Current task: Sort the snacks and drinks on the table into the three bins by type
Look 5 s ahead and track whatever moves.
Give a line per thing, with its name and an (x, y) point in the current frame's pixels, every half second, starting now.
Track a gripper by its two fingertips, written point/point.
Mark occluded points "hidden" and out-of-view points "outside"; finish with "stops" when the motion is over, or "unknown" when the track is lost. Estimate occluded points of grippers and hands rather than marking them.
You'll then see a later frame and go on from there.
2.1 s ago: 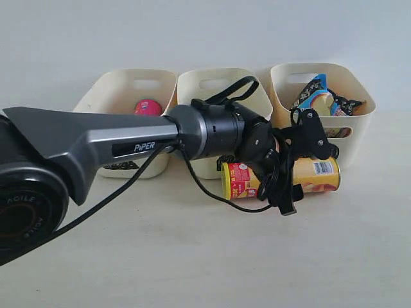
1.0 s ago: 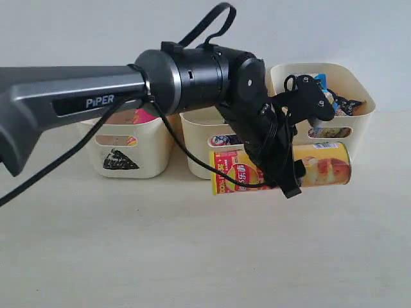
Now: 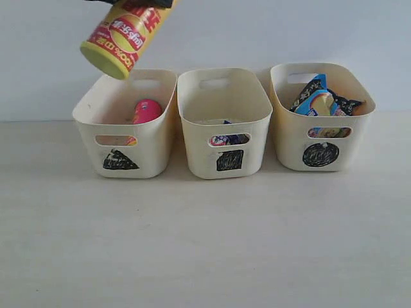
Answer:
yellow chips can: (141, 12) (138, 37) (126, 61) (129, 82) (125, 102) (122, 114) stops
robot's left gripper: (129, 1)/(168, 1) (125, 42)/(159, 39) (116, 62)/(147, 55) (116, 80)/(153, 73) (107, 53)/(122, 52) (74, 2)/(78, 2) outside outside stops

